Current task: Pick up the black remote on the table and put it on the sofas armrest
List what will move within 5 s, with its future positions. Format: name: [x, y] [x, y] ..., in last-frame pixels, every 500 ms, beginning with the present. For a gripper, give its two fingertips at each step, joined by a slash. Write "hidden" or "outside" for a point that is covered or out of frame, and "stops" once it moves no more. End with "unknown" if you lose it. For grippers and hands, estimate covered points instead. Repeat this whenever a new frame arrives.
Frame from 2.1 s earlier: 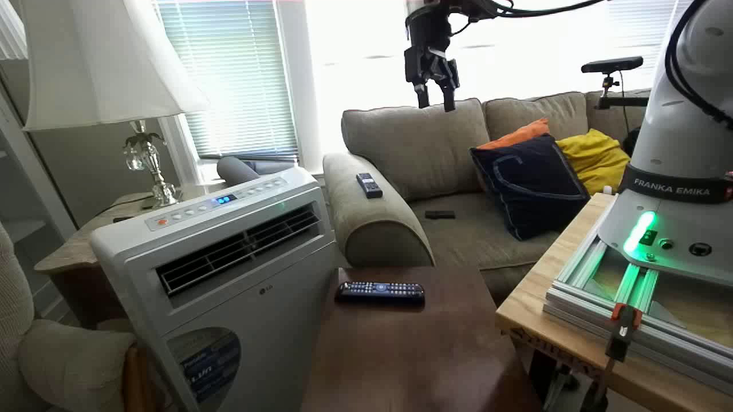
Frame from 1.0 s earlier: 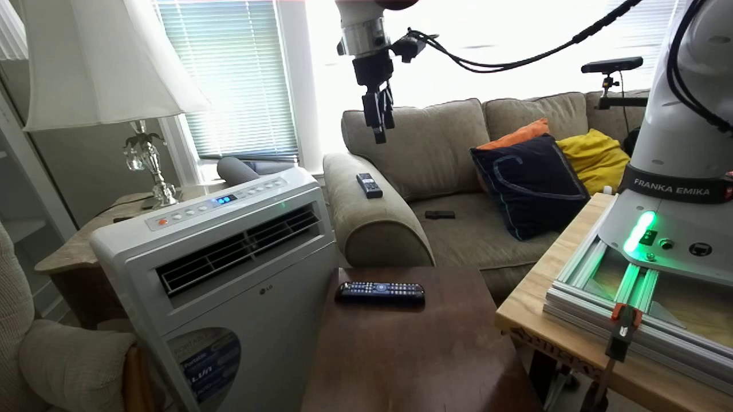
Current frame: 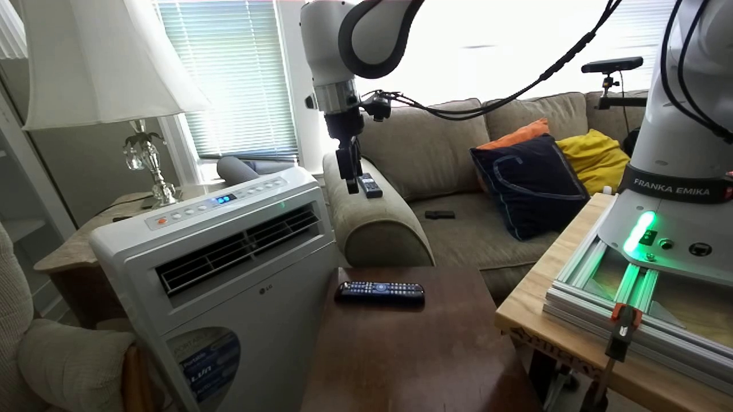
black remote with colored buttons: [380, 293] [380, 293] [380, 293] [380, 291] [379, 289] [381, 280] [396, 244] [409, 205] [417, 163] [403, 132] [396, 98]
gripper: [358, 176]/[354, 192] [368, 197]/[365, 214] [383, 255]/[383, 277] [375, 288]/[375, 316] [370, 291]/[368, 309] [371, 284]/[369, 298] [384, 266]/[384, 280] [401, 202]/[402, 213] [409, 157]/[410, 164] [394, 137]/[392, 144] [391, 98]/[388, 104]

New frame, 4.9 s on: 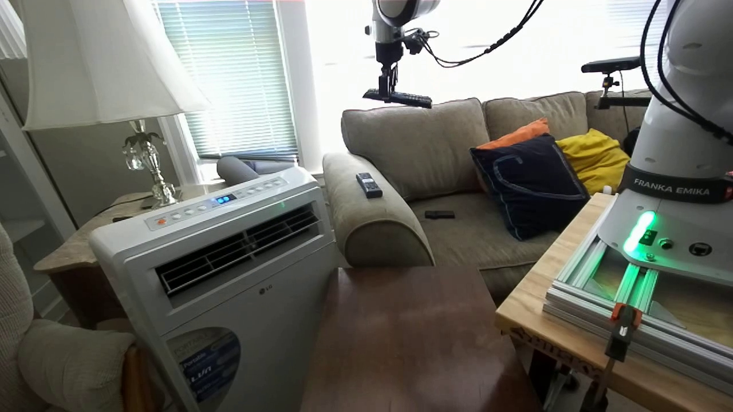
black remote with colored buttons: [397, 98] [389, 98] [390, 100] [388, 98] [360, 107] [350, 124] [354, 134] [361, 141] [363, 149] [360, 154] [357, 160]
gripper: [392, 100]/[388, 107] [383, 99]/[380, 105] [385, 102]/[381, 107] [385, 100]/[384, 105] [354, 108]/[356, 114] [343, 127]/[345, 133] [349, 135]/[349, 141] [357, 143]/[356, 149] [359, 151]/[359, 157] [359, 151]/[358, 157] [355, 157]/[355, 164]

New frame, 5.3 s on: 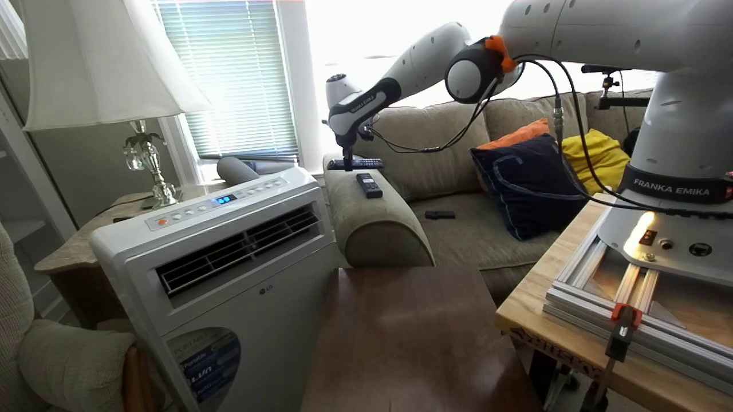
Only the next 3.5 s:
gripper: [351, 164]/[351, 172] [350, 166]/[350, 174] [351, 167]/[350, 176] [352, 170]/[351, 178] [353, 166]/[351, 178] [348, 148]/[344, 163] [333, 107]/[330, 117] [336, 81]/[325, 89]

